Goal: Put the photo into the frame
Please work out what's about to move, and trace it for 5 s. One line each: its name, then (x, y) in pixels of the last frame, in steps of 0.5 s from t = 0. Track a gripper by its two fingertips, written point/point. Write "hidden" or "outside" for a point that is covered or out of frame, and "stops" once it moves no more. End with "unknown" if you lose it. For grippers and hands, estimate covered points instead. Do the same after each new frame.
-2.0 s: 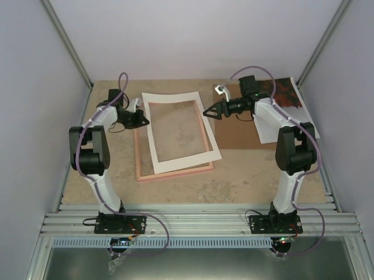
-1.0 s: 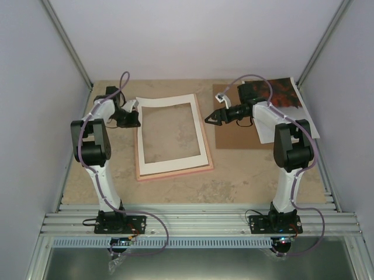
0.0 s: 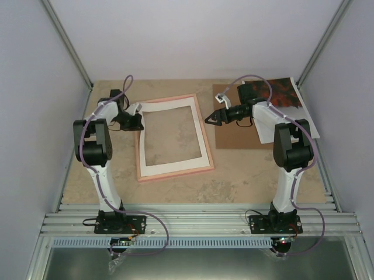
red and white photo print: (279, 108) (279, 108) (279, 108) (279, 108) (279, 108) (279, 108) (280, 108) (281, 107) (273, 106) (243, 94) (208, 94)
robot's left gripper: (143, 129)/(143, 129) (129, 125)/(141, 124) (126, 126)/(138, 125) (135, 130)/(145, 127) (131, 120)/(143, 119) (129, 119)/(142, 118) (129, 119)/(142, 118) (129, 119)/(142, 117) (125, 116)/(143, 114) (123, 110)/(141, 107) (121, 104)/(139, 101)
robot's right gripper: (205, 121)/(212, 119) (206, 122)/(213, 119) (203, 131)/(211, 129) (199, 139)/(205, 137) (228, 119)/(240, 113) (244, 114)/(255, 107) (251, 108)/(258, 103) (256, 106)/(256, 106) (246, 96)/(247, 96) (231, 81)/(231, 80) (209, 71)/(210, 71)

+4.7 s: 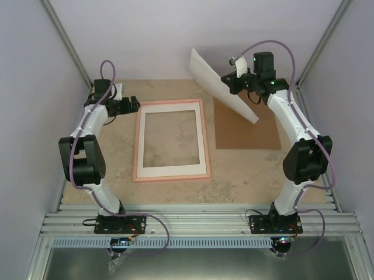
red and white photo print: (223, 88) (193, 100) (188, 126) (185, 136) (185, 136) (188, 126) (207, 81) (197, 64) (184, 108) (183, 112) (185, 121)
robot's left gripper: (122, 109)/(140, 105) (123, 92)/(141, 95) (142, 104)/(154, 121) (148, 131)/(155, 148) (149, 125)/(157, 143) (147, 114)/(160, 127) (139, 88)/(157, 94) (132, 95)/(148, 91) (139, 119)/(149, 108) (150, 123)/(157, 113) (157, 117)/(157, 117)
robot's right gripper: (222, 79)/(222, 79) (204, 74)/(204, 74) (198, 98)/(201, 90) (226, 124)/(236, 120) (227, 127)/(236, 130) (227, 128)/(228, 128) (239, 76)/(239, 76) (212, 76)/(212, 75) (187, 131)/(187, 130) (182, 133)/(182, 133) (180, 136)/(181, 133)

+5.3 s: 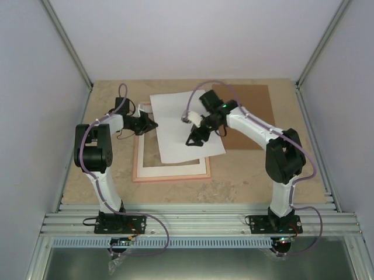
pink wooden picture frame: (171, 138) (171, 138) (171, 138) (171, 138) (171, 138) (171, 138) (171, 138) (171, 138) (167, 139) (156, 141) (143, 141)
red and white photo print: (186, 125) (181, 137) (173, 137) (171, 137) (171, 139) (171, 139) (171, 139) (171, 139) (167, 140) (156, 141) (143, 141)
robot's left gripper: (158, 125)/(158, 125) (153, 136)/(153, 136) (143, 129)/(143, 129) (142, 133)/(142, 133) (143, 137)/(143, 137) (135, 136)/(143, 134) (127, 126)/(140, 126) (186, 111)/(197, 116) (215, 128)/(225, 134) (195, 130)/(205, 135) (199, 123)/(210, 124)
robot's right gripper: (187, 144)/(192, 131) (203, 126)/(209, 116) (204, 126)/(210, 117) (204, 126)/(211, 117) (204, 126)/(211, 117) (203, 135)/(210, 126) (200, 147)/(204, 138) (235, 123)/(245, 119) (267, 122)/(278, 123) (269, 122)/(281, 124) (260, 118)/(270, 119)

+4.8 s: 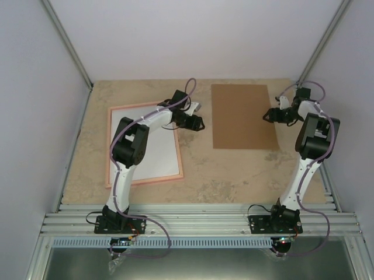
brown backing board: (243, 116) (232, 114) (225, 122) (224, 124) (221, 126) (204, 130) (195, 132) (195, 131) (197, 126) (199, 110) (195, 92)
robot's left gripper: (194, 126)/(204, 128) (200, 125)/(209, 124) (190, 134)/(201, 133) (189, 128)/(198, 125) (191, 128)/(199, 126) (173, 129)/(181, 127) (159, 138)/(168, 134) (164, 135)/(171, 132) (170, 120)/(173, 118) (179, 113)/(179, 113) (172, 86)/(172, 86)
robot's right gripper: (263, 118)/(274, 119) (252, 119)/(262, 119) (248, 129)/(258, 131) (247, 126)/(257, 131) (246, 126)/(253, 130) (228, 128)/(234, 130) (220, 131)/(227, 133) (220, 131)/(227, 133) (221, 131)/(227, 133) (221, 130)/(227, 132) (248, 95)/(259, 92)

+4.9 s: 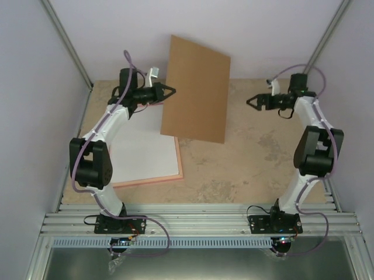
pink wooden picture frame: (143, 141) (143, 141) (143, 141) (143, 141) (143, 141) (143, 141) (143, 141) (143, 141) (143, 141) (144, 141) (152, 140)
red and white photo print: (143, 141) (143, 141) (143, 141) (143, 141) (143, 141) (143, 141) (143, 141) (143, 141) (143, 141) (144, 141) (152, 140)
brown backing board: (196, 90) (190, 103) (185, 116) (185, 132) (191, 146) (197, 140) (212, 123) (228, 106) (229, 104) (229, 104) (226, 104)
robot's left gripper: (175, 91)/(175, 91) (165, 76)/(166, 76) (157, 114)/(157, 114) (163, 141)/(163, 142) (164, 150)/(164, 151) (165, 150)/(165, 150) (162, 132)/(159, 148) (117, 94)/(135, 105) (91, 139)/(101, 136) (101, 147)/(108, 144) (119, 141)/(122, 140)
robot's right gripper: (246, 102)/(258, 101) (258, 79)/(267, 76) (263, 80)/(274, 79) (228, 100)/(233, 95) (218, 119)/(219, 122) (212, 128)/(211, 129) (228, 104)/(228, 104) (252, 92)/(252, 93) stops

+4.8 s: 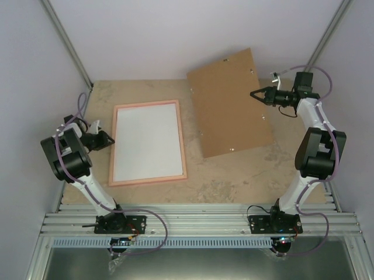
pink wooden picture frame: (147, 141) (164, 139) (180, 136) (192, 134) stops
red and white photo print: (147, 141) (164, 139) (180, 136) (192, 134) (192, 134) (192, 134) (191, 135) (189, 135) (189, 135) hidden hidden
brown backing board: (228, 104) (222, 106) (215, 108) (207, 114) (199, 125) (194, 128) (192, 131) (190, 132) (189, 133) stops
robot's left gripper: (111, 144)/(114, 142) (136, 137)/(138, 135) (149, 134)/(151, 131) (153, 136)/(156, 129) (143, 134)/(148, 127) (143, 135)/(148, 129) (144, 134)/(149, 128) (148, 133)/(153, 128) stops
robot's right gripper: (251, 94)/(251, 94) (259, 92)/(259, 92) (254, 90)/(254, 90) (231, 101)/(231, 101) (222, 113)/(222, 114) (217, 120)/(217, 120) (214, 123)/(214, 123) (211, 123)/(212, 123) (205, 123)/(213, 128) (202, 124)/(217, 127) (211, 122)/(225, 122)

